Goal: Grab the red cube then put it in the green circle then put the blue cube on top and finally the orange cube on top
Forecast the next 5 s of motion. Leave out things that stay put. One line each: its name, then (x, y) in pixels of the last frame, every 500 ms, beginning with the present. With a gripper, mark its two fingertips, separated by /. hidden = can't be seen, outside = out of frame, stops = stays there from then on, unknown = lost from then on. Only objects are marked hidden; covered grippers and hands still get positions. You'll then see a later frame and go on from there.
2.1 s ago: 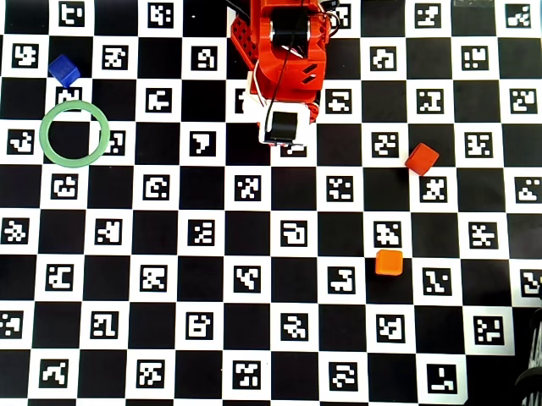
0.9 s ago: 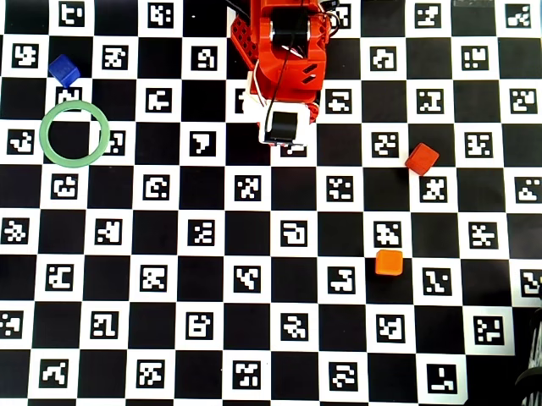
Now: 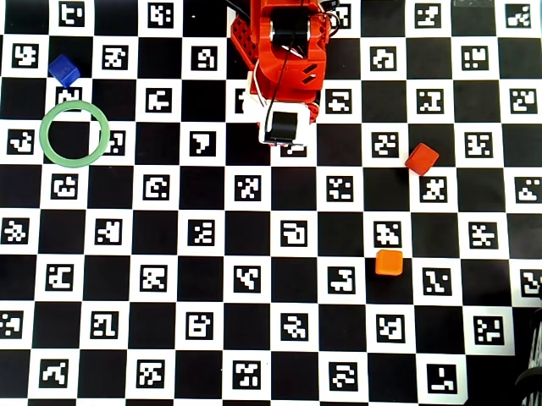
red robot gripper: (286, 142)/(279, 142) (287, 142)/(280, 142) (287, 146)/(280, 144) (301, 149)/(295, 141) (339, 145)/(333, 127) (371, 191)/(370, 129) (412, 184)/(412, 123) (423, 187)/(427, 128) (453, 177)/(454, 119) (440, 182)/(442, 125) (427, 188)/(429, 130)

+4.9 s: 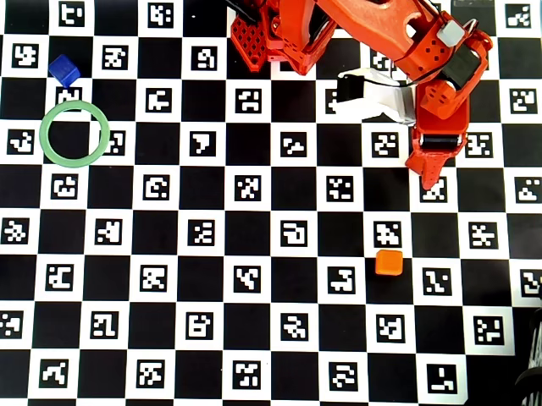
red robot gripper: (427, 188)/(429, 130) (429, 188)/(429, 131) (423, 193)/(425, 137) (420, 193)/(426, 137) (424, 188)/(433, 133) (415, 191)/(427, 137) (409, 196)/(425, 143) (407, 193)/(426, 145) (413, 181)/(426, 145) (418, 177)/(428, 147) (416, 201)/(423, 171)

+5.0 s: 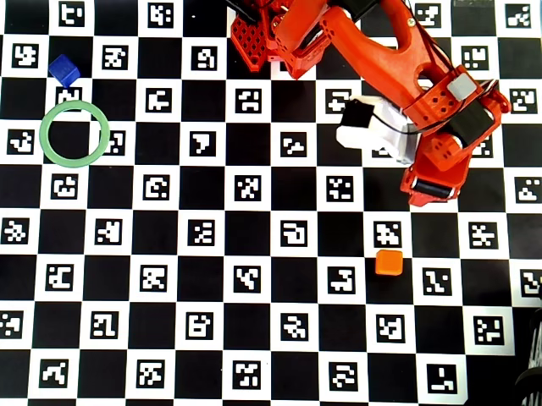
red robot gripper: (416, 201)/(423, 171) (348, 233)/(353, 201) (239, 198)/(239, 166) (128, 156)/(124, 125) (80, 142)/(76, 111) (78, 143)/(73, 114) (76, 144)/(72, 114) (69, 145)/(66, 115) stops

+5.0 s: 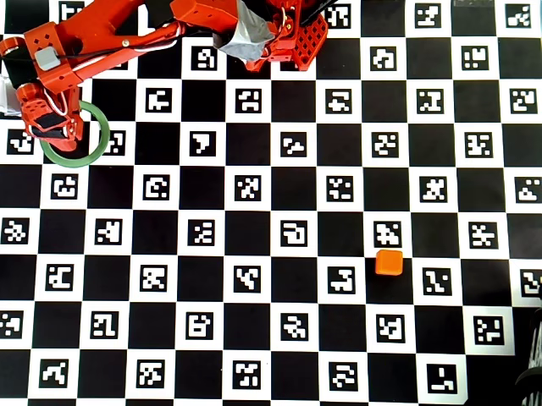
red robot gripper: (71, 146)/(69, 117) (74, 149)/(71, 119) (73, 150)/(70, 120) (75, 150)/(71, 120) (75, 150)/(71, 120) (73, 167)/(71, 120) (71, 178)/(71, 120) (73, 178)/(73, 119) (69, 177)/(70, 116) (60, 172)/(65, 110) (63, 164)/(72, 99)

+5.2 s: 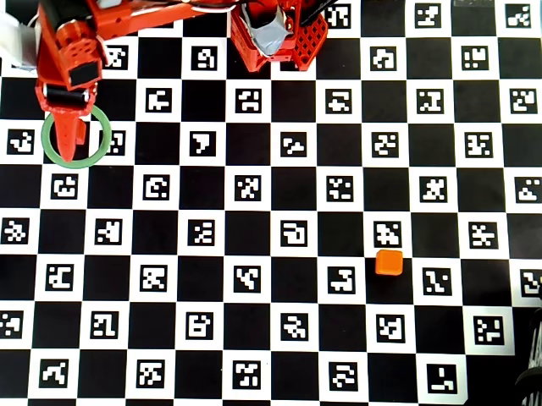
red robot gripper: (68, 161)/(78, 94) (62, 129)/(73, 63) (68, 100)/(71, 39) (67, 100)/(72, 40) (62, 105)/(74, 44) (56, 107)/(75, 45) (45, 109)/(77, 48) (37, 109)/(81, 52) (33, 105)/(83, 55) (31, 102)/(83, 57) (30, 103)/(81, 60)

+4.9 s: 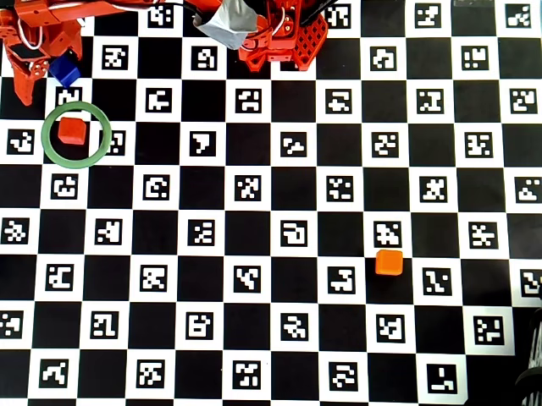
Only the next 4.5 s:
blue cube: (64, 70) (66, 69) (68, 68) (70, 67) (57, 53) (38, 47) (43, 65) (63, 83) (83, 100) (85, 109)
red robot gripper: (28, 105)/(80, 60) (38, 97)/(82, 59) (48, 89)/(83, 59) (58, 81)/(84, 58) (44, 69)/(69, 43) (25, 63)/(48, 34) (33, 80)/(49, 50) (57, 99)/(66, 68) (80, 117)/(84, 86) (82, 128)/(85, 96)

